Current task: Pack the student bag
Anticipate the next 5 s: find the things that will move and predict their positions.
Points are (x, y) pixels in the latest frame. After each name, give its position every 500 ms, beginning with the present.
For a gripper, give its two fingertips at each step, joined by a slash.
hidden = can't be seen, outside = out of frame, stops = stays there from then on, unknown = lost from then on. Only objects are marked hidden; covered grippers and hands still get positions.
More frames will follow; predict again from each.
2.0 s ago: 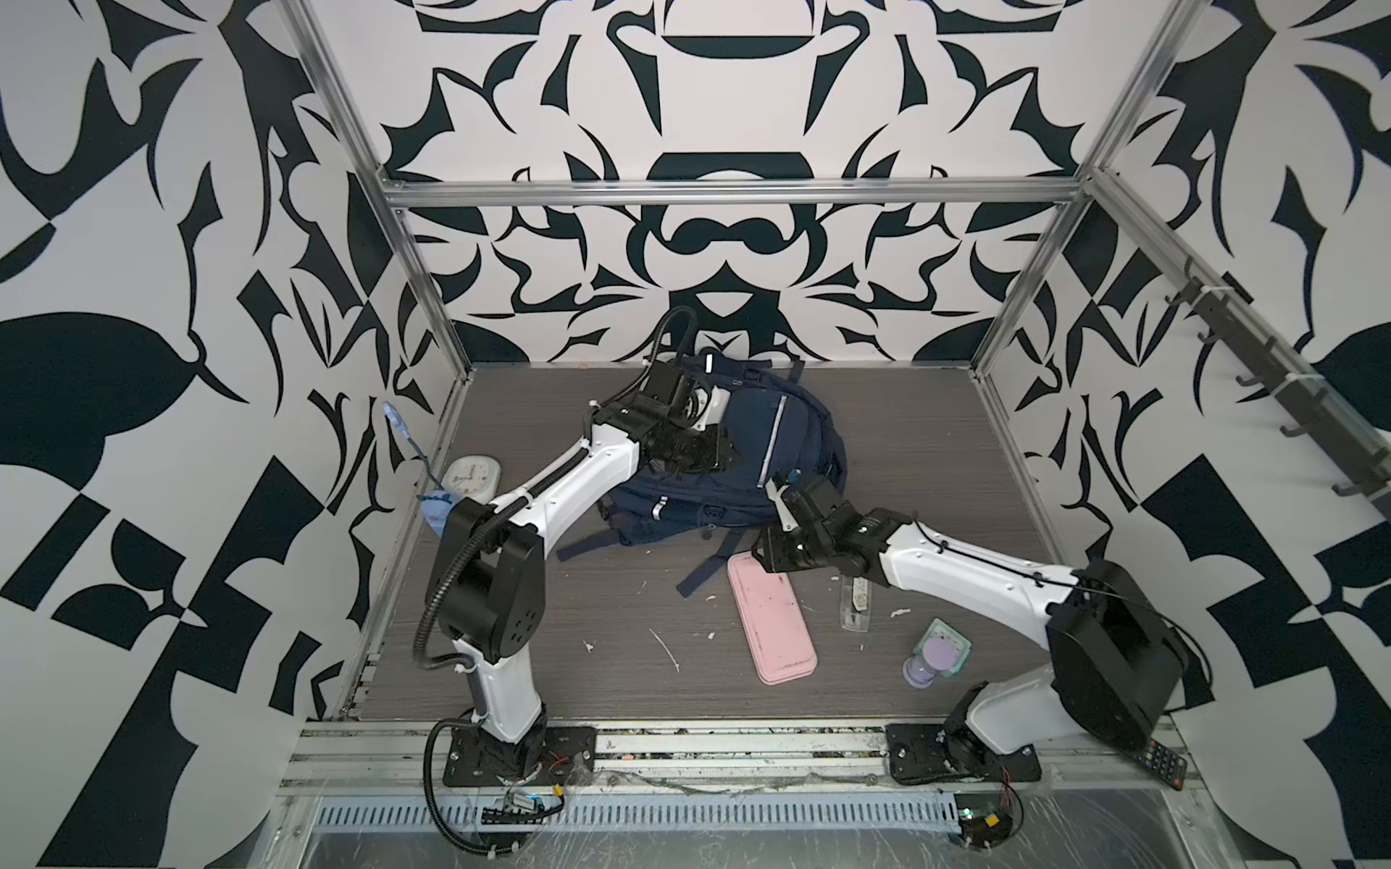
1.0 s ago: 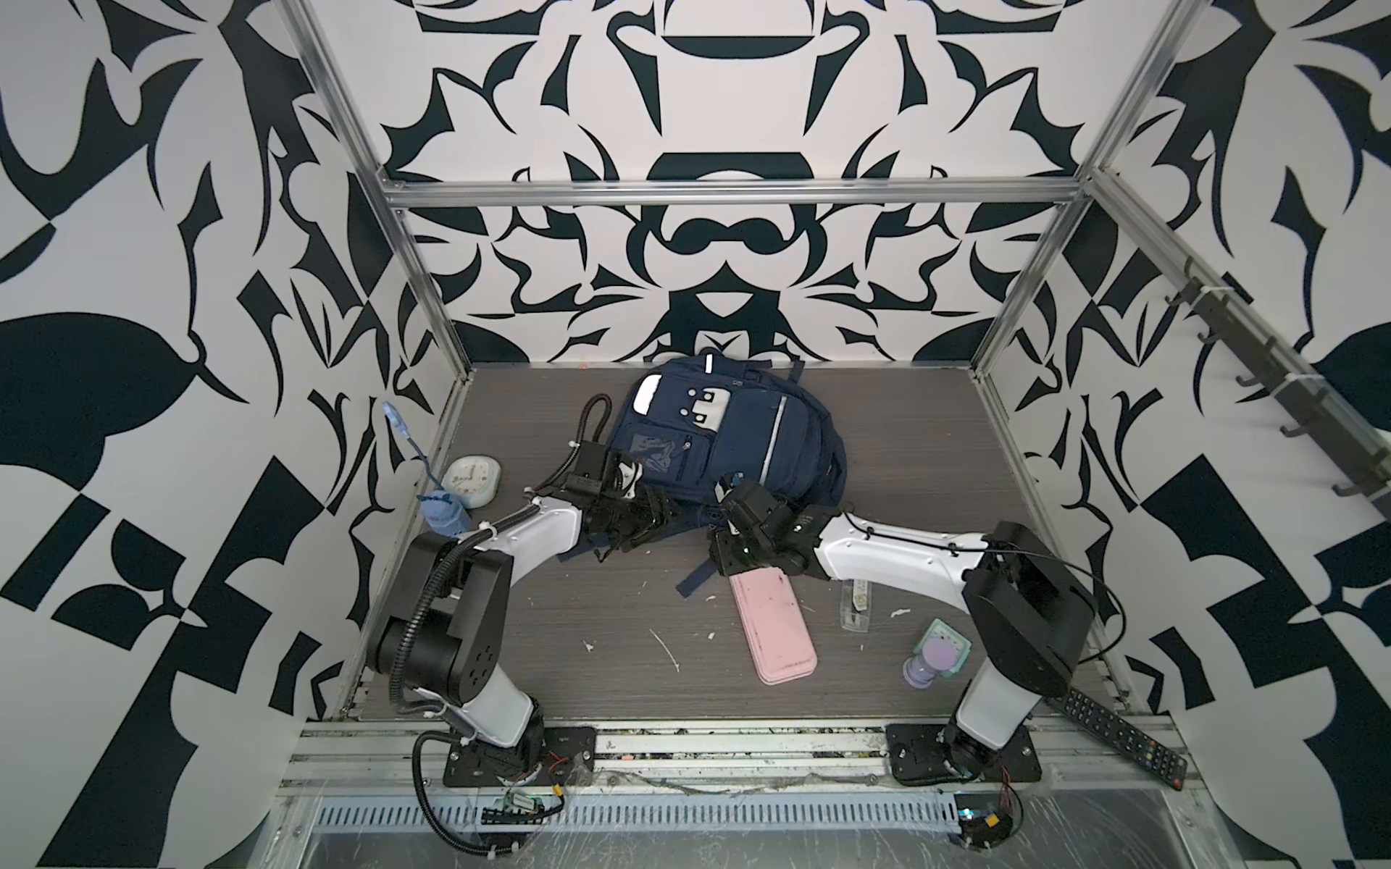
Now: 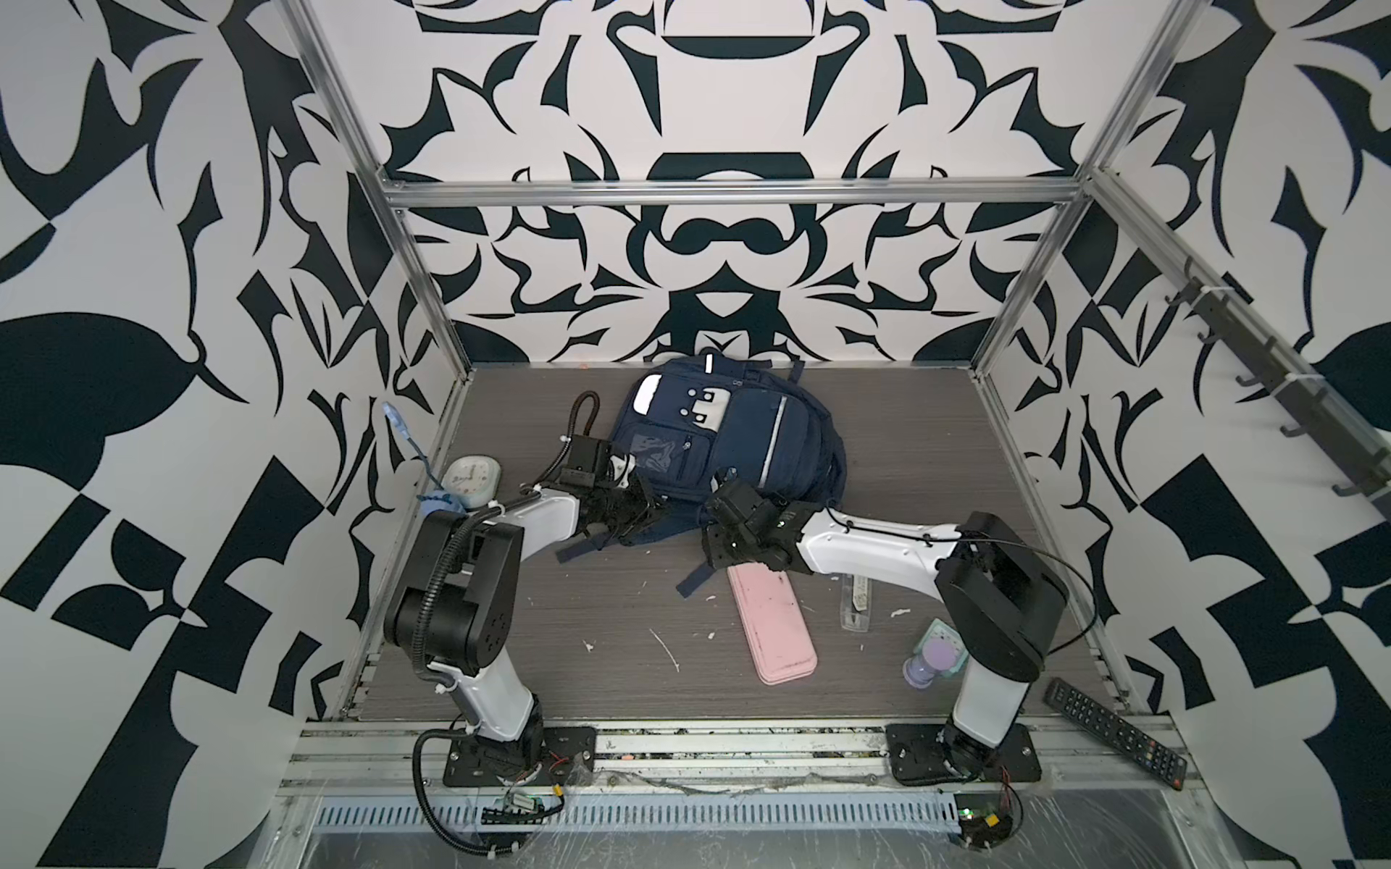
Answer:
left gripper: (663, 504)/(656, 517) (659, 499)/(653, 512) (658, 498)/(652, 509) (658, 496)/(652, 507) (650, 497)/(643, 508) (643, 496)/(636, 507) (644, 481)/(639, 492) (653, 448)/(649, 459) (670, 508)/(662, 521) (678, 514)/(669, 527) (662, 506)/(655, 517)
right gripper: (704, 545)/(706, 530) (695, 534)/(699, 519) (692, 525)/(696, 510) (691, 522)/(695, 508) (698, 526)/(703, 513) (748, 528)/(751, 515) (774, 534)/(776, 520) (722, 537)/(724, 524) (699, 541)/(701, 526) (699, 541)/(701, 526) (730, 532)/(732, 518)

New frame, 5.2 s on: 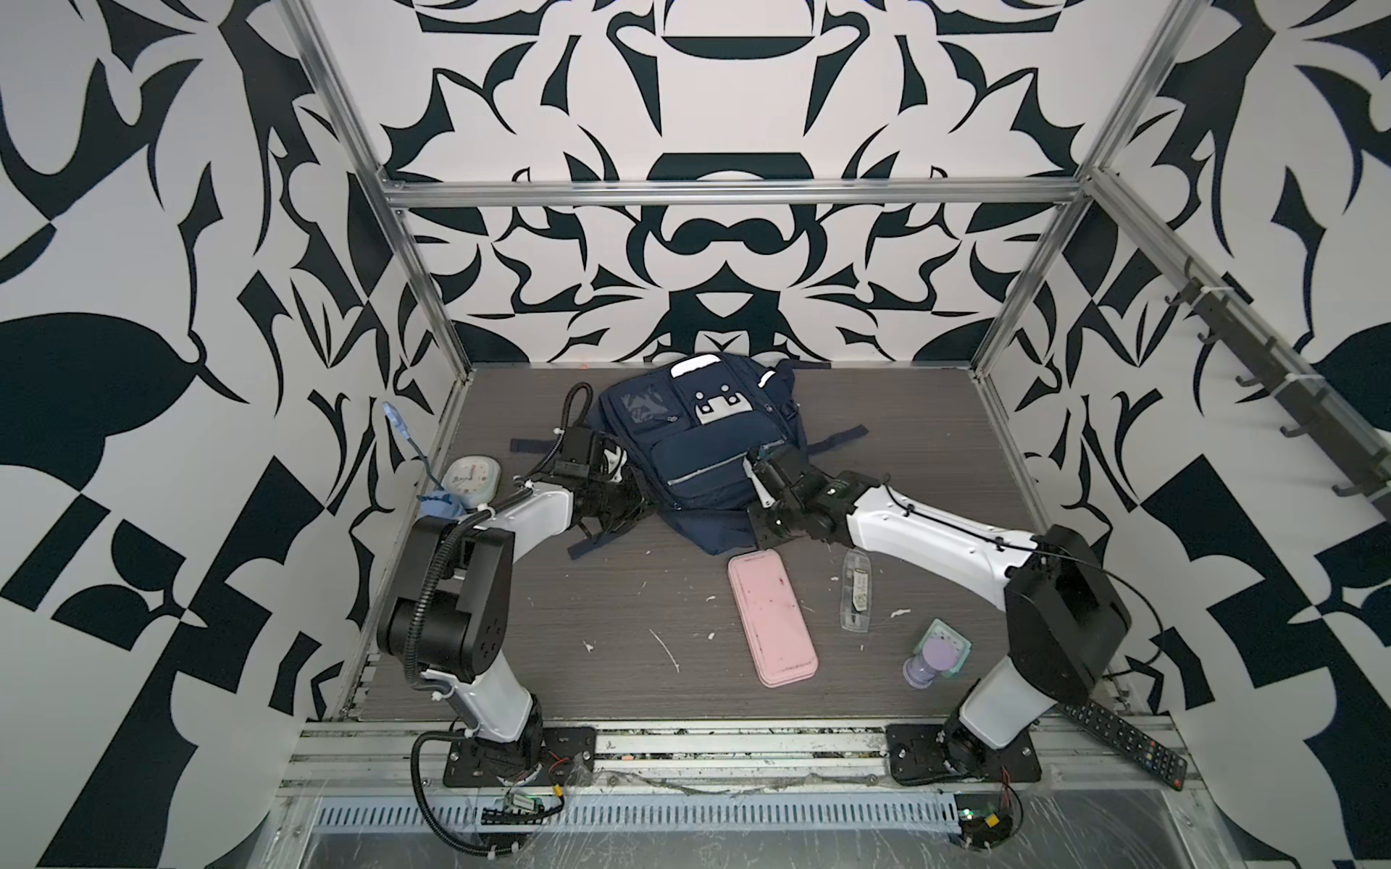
left gripper: (650, 500)/(643, 511) (646, 487)/(640, 498) (646, 462)/(639, 473) (646, 484)/(639, 495) (655, 504)/(647, 517) (649, 508)/(641, 520) (632, 500)/(626, 511) (634, 467)/(630, 482) (654, 472)/(647, 489) (681, 492)/(672, 510) (682, 499)/(674, 515)
right gripper: (750, 526)/(752, 513) (755, 528)/(757, 515) (712, 536)/(714, 523) (689, 539)/(691, 526) (681, 542)/(683, 529) (711, 536)/(713, 523) (765, 524)/(767, 511) (725, 533)/(727, 520) stops

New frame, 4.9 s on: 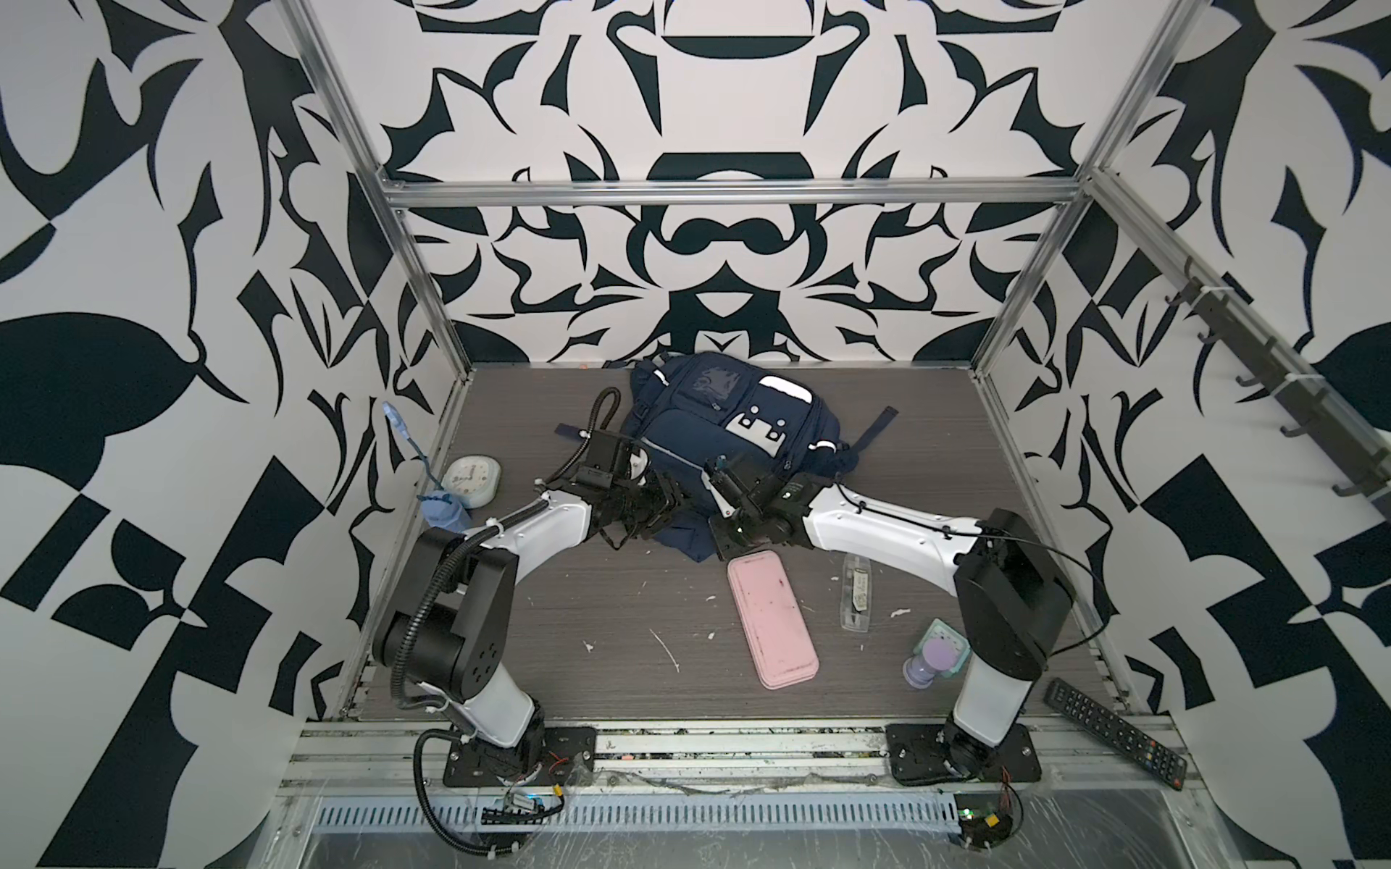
left gripper: (685, 498)/(676, 515) (670, 503)/(663, 516) (641, 498)/(635, 511) (641, 502)/(634, 513) (639, 503)/(632, 514) (639, 504)/(632, 515) (655, 513)/(649, 524) (662, 508)/(655, 520) (675, 483)/(668, 498) stops
right gripper: (715, 534)/(717, 521) (720, 532)/(722, 519) (754, 519)/(756, 506) (783, 511)/(785, 498) (795, 512)/(797, 499) (809, 506)/(811, 493) (812, 500)/(815, 487) (796, 487)/(798, 474) (774, 462)/(776, 449) stops

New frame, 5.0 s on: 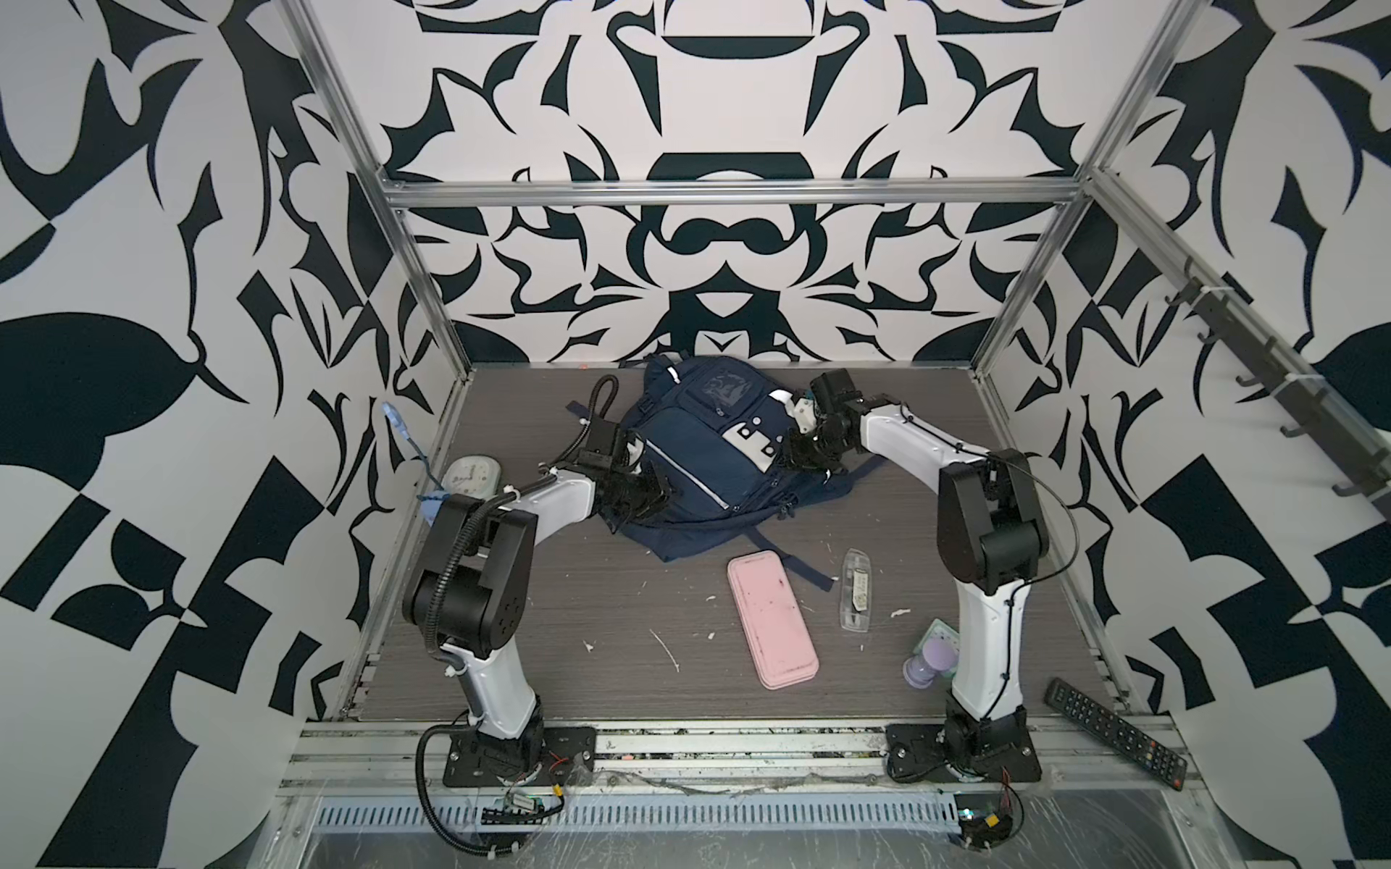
navy blue backpack: (717, 454) (717, 454) (717, 454) (717, 454) (720, 456) (725, 459) (728, 461) (731, 464) (735, 467) (743, 476) (700, 456)
left gripper: (669, 489)/(663, 502) (663, 489)/(656, 502) (663, 487)/(656, 500) (663, 483)/(656, 496) (661, 478)/(655, 491) (658, 475)/(651, 488) (656, 474)/(650, 487) (660, 473)/(653, 486) (663, 471)/(656, 484) (661, 467)/(654, 480) (637, 489)/(630, 502)
right gripper: (782, 458)/(785, 445) (791, 461)/(793, 448) (789, 467)/(791, 454) (784, 469)/(786, 456) (786, 475)/(788, 462) (797, 487)/(799, 474) (813, 493)/(815, 480) (772, 504)/(774, 491) (730, 515)/(733, 502) (724, 515)/(726, 502) (722, 469)/(724, 456)

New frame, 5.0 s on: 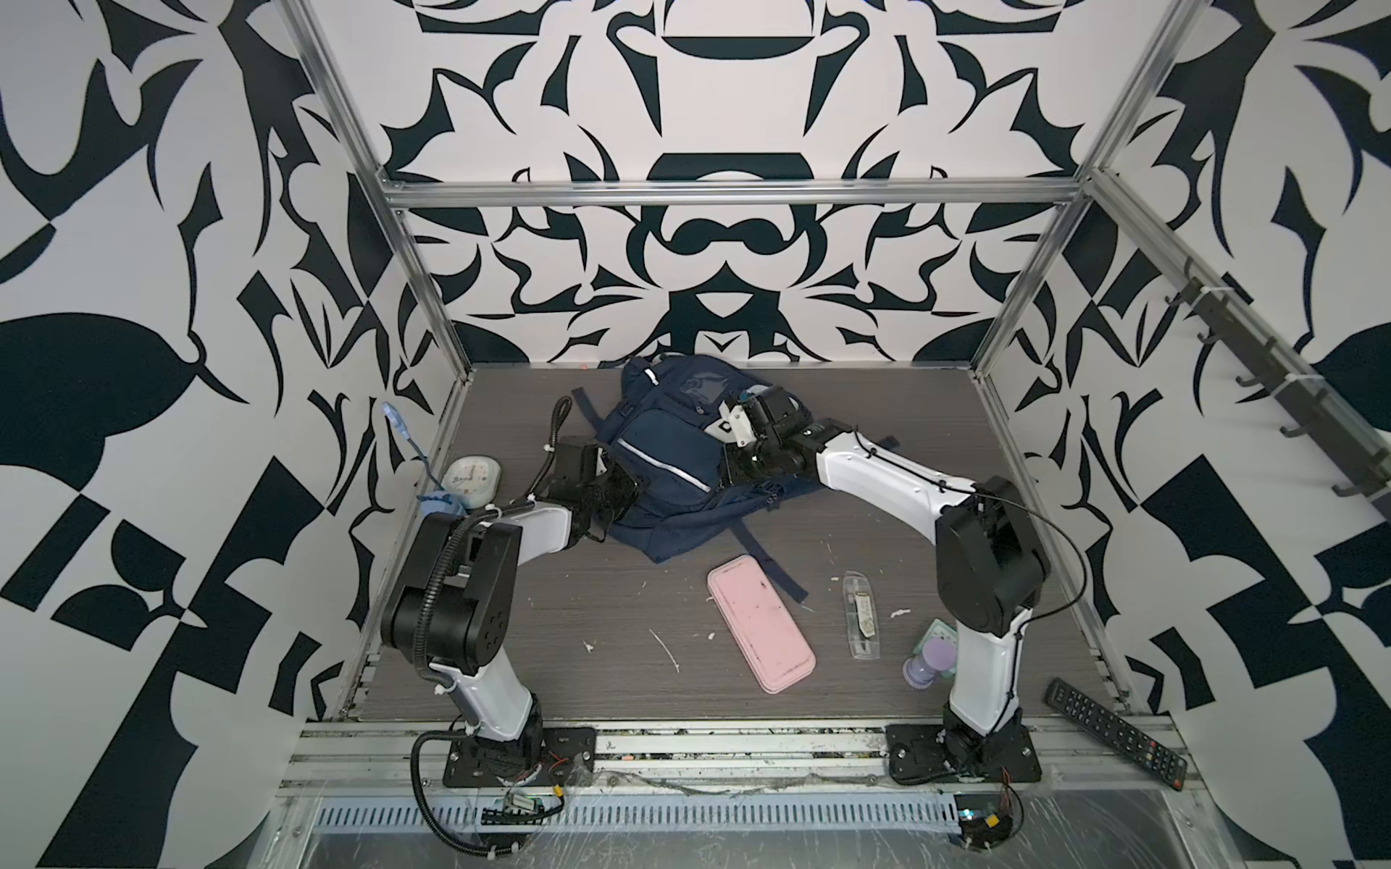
navy blue backpack: (700, 456) (702, 451) (697, 450) (703, 450) (713, 450) (711, 446) (710, 446) (709, 448) (721, 452) stops
left gripper: (637, 489)/(630, 502) (642, 458)/(638, 471) (640, 445)/(635, 458) (659, 449)/(654, 462) (685, 456)/(678, 469) (694, 444)/(687, 457) (682, 435)/(676, 448) (665, 428)/(661, 441) (669, 439)/(663, 452) (667, 447)/(660, 460) (659, 448)/(652, 461)
right gripper: (722, 469)/(724, 456) (736, 476)/(738, 463) (751, 474)/(753, 461) (758, 465)/(760, 452) (763, 454)/(765, 441) (754, 470)/(756, 457) (745, 475)/(747, 462) (737, 476)/(739, 463) (764, 484)/(766, 471) (780, 489)/(782, 476) (782, 488)/(784, 475)

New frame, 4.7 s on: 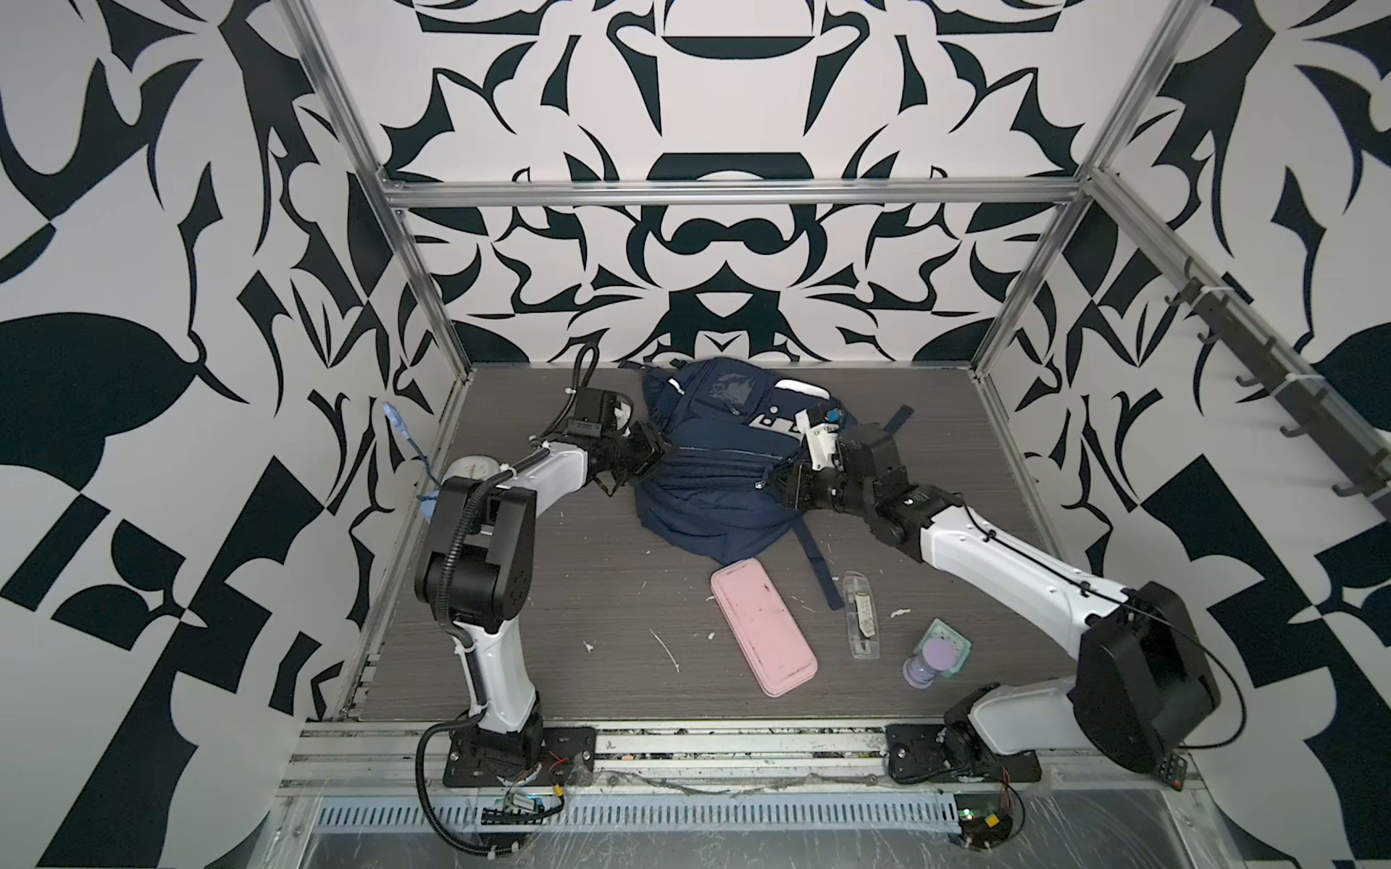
left gripper: (663, 448)/(656, 461) (656, 449)/(650, 462) (645, 455)/(639, 468) (630, 462)/(626, 475) (630, 456)/(626, 469) (632, 460)/(627, 473) (647, 474)/(642, 487) (692, 478)/(686, 491) (716, 467)/(710, 480) stops
right gripper: (780, 489)/(782, 476) (783, 488)/(785, 474) (783, 487)/(785, 474) (765, 492)/(767, 479) (712, 494)/(714, 481) (675, 480)/(678, 467) (720, 470)/(722, 457) (778, 471)/(780, 458) (773, 488)/(775, 475) stops

